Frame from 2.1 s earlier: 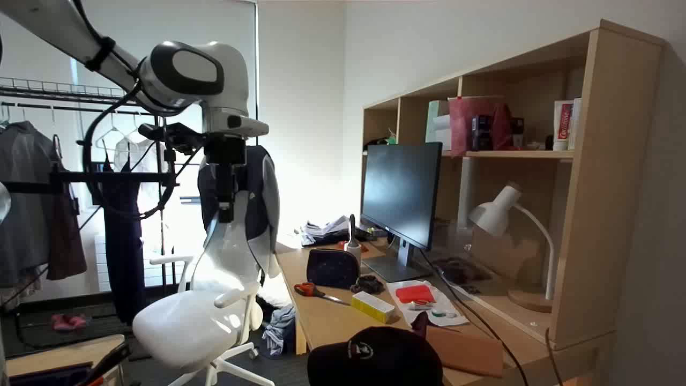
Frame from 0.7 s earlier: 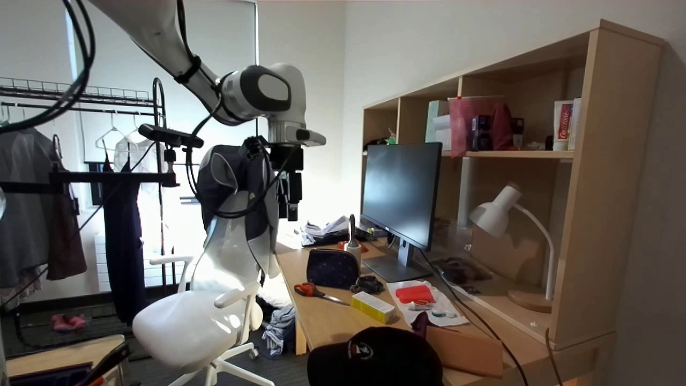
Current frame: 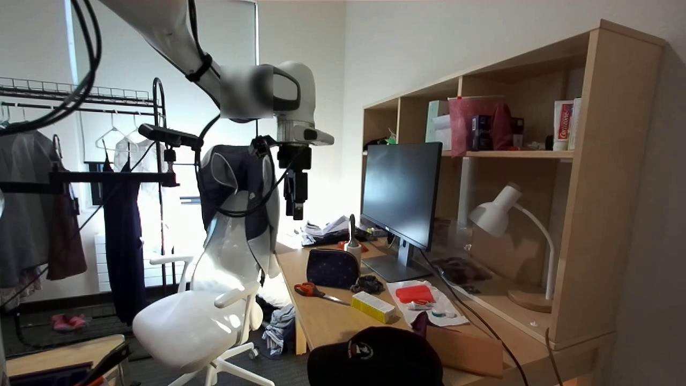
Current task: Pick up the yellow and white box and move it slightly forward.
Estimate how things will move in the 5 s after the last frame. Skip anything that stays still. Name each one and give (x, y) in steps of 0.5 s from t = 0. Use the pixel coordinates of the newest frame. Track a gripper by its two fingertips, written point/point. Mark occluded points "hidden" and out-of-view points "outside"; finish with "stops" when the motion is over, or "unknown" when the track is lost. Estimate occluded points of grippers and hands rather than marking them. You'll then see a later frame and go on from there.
gripper: (298, 220)/(291, 216) (328, 231)/(324, 224) (339, 250)/(339, 244) (342, 249)/(342, 243) (355, 266)/(363, 255) (366, 291)/(376, 281) (366, 303)/(378, 293) (367, 302)/(381, 293) (370, 297)/(386, 288) (367, 299)/(383, 291) (364, 304)/(381, 297)

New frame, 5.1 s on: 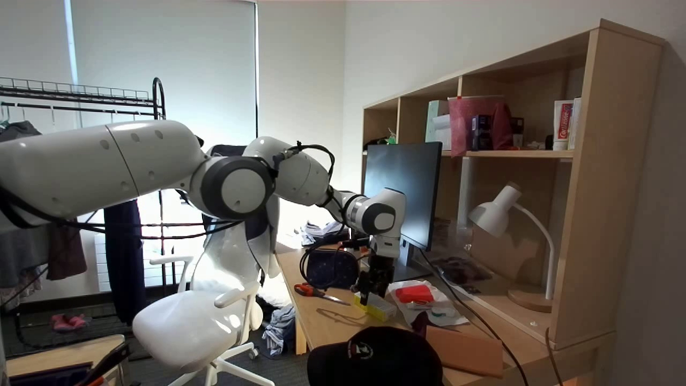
yellow and white box: (373, 307) (381, 303) (390, 299) (398, 295) (403, 290) (420, 286) (431, 285) (431, 296) (432, 315) (435, 320) (436, 326)
gripper: (364, 304)/(381, 298) (366, 311)/(378, 306) (371, 309)/(381, 305) (391, 298)/(402, 293) (394, 293)/(405, 288) (412, 290)/(422, 285) (421, 290)/(432, 285) (423, 299)/(434, 295) (421, 319)/(432, 314) (427, 326)/(436, 320) (427, 329)/(439, 319)

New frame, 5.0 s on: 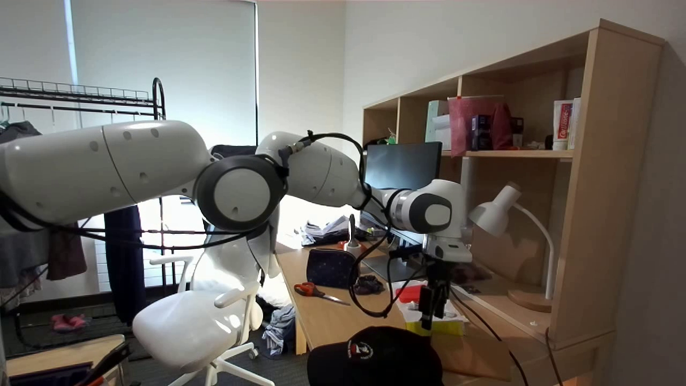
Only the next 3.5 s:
gripper: (427, 329)/(439, 319) (432, 305)/(443, 292) (432, 269)/(440, 257) (439, 256)/(448, 243) (445, 264)/(443, 250) (435, 273)/(422, 260) (408, 276)/(397, 261) (378, 271)/(372, 253)

